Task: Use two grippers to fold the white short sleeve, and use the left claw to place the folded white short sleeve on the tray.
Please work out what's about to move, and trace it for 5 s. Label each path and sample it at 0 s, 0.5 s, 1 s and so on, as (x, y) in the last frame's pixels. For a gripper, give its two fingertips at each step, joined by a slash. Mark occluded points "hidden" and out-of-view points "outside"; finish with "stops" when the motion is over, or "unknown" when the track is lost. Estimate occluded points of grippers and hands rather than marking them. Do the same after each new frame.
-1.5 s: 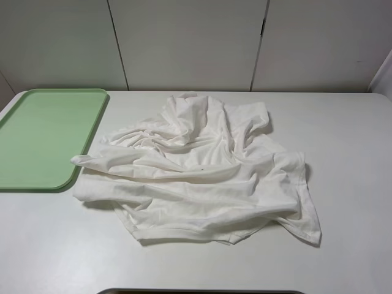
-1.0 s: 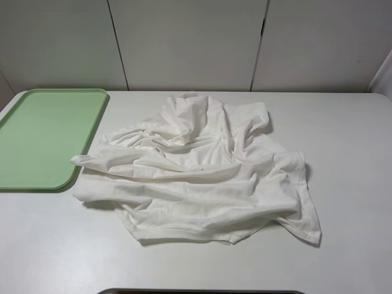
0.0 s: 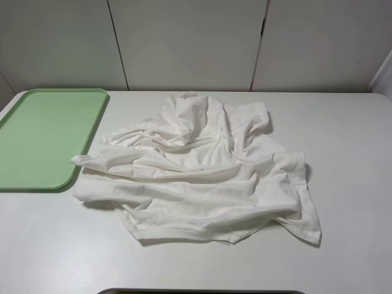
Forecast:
left gripper: outside outside outside (62, 159)/(39, 104) (86, 175)/(79, 123) (105, 186)/(111, 138) (101, 177)/(107, 136) (98, 183)/(105, 145) (95, 181)/(102, 145) (96, 176)/(101, 149) (96, 171)/(99, 154)
right gripper: outside outside outside (287, 136)/(312, 92) (282, 150)/(297, 109) (277, 164)/(282, 125) (272, 174)/(272, 135) (267, 175)/(268, 137) (264, 174)/(265, 137) (263, 179)/(264, 147) (260, 182)/(261, 163)

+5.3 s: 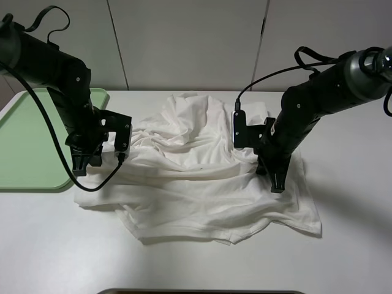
white short-sleeve shirt: (201, 173) (201, 172) (198, 169) (196, 134) (194, 98) (192, 81) (191, 78) (191, 81) (193, 93) (195, 105) (198, 121)
left gripper: (96, 165)/(97, 161) (95, 161)/(96, 157) (88, 135)/(89, 131) (68, 89)/(69, 85) (47, 42)/(48, 39) outside outside outside outside outside outside
right gripper: (259, 173)/(260, 170) (260, 167)/(260, 163) (262, 146)/(262, 142) (281, 109)/(282, 105) (301, 72)/(302, 68) (325, 45)/(326, 41) (352, 25)/(354, 21) (370, 12)/(371, 9) outside outside outside

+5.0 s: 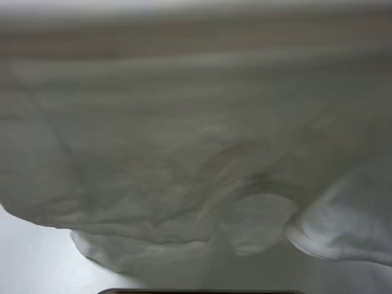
white short-sleeve shirt: (199, 123) (201, 141) (211, 127) (218, 139) (223, 160) (224, 170) (224, 178) stops
left gripper: outside (43, 81)/(45, 77) (80, 73)/(81, 70) (82, 106)/(84, 103) (80, 143)/(82, 140) (83, 157)/(67, 149) (95, 155)/(74, 149) (71, 148)/(47, 133) (18, 104)/(0, 89) outside outside
right gripper: outside (327, 62)/(328, 59) (320, 50)/(321, 47) (325, 84)/(326, 80) (331, 123)/(332, 120) (336, 144)/(356, 138) (335, 151)/(361, 144) (338, 138)/(372, 133) (340, 134)/(380, 129) (336, 132)/(377, 126) (334, 130)/(376, 124)

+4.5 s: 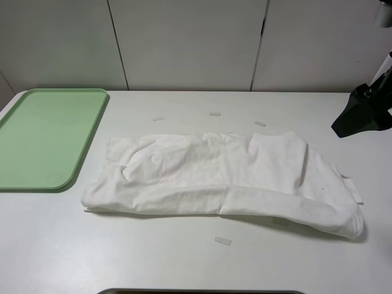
white short-sleeve shirt: (224, 179) (224, 179) (224, 179) (224, 179) (224, 179) (224, 179) (224, 179) (224, 179) (226, 179) (228, 179) (262, 174)
right gripper: (336, 132)/(377, 126) (334, 130)/(376, 124) (333, 127)/(376, 122) (331, 127)/(379, 121) (328, 135)/(384, 126) (324, 156)/(374, 149) (320, 177)/(363, 171) (315, 185)/(355, 178) (318, 183)/(328, 181) (322, 183)/(326, 182) (357, 153)/(360, 152)

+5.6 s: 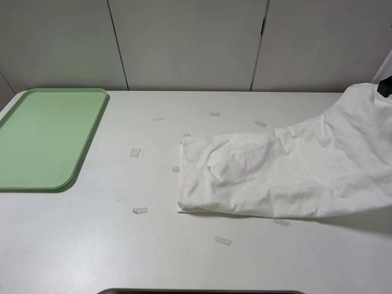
white short-sleeve shirt: (309, 164) (303, 172) (289, 175) (278, 176) (267, 178) stops
right gripper: (391, 113)/(391, 113) (387, 134)/(390, 133) (358, 139)/(362, 138) (332, 144)/(336, 143) (302, 152)/(355, 138) (315, 125)/(373, 109) (349, 107)/(391, 90) (389, 115)/(391, 104) outside outside outside

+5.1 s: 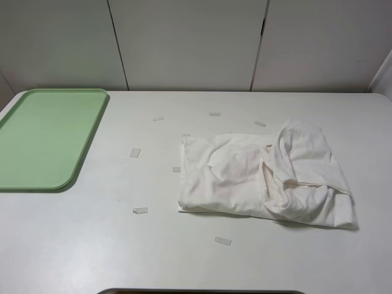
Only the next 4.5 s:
left gripper: outside outside outside outside outside outside (171, 154)/(123, 162) (180, 157)/(133, 165) (195, 162)/(150, 171) (211, 166)/(166, 177)

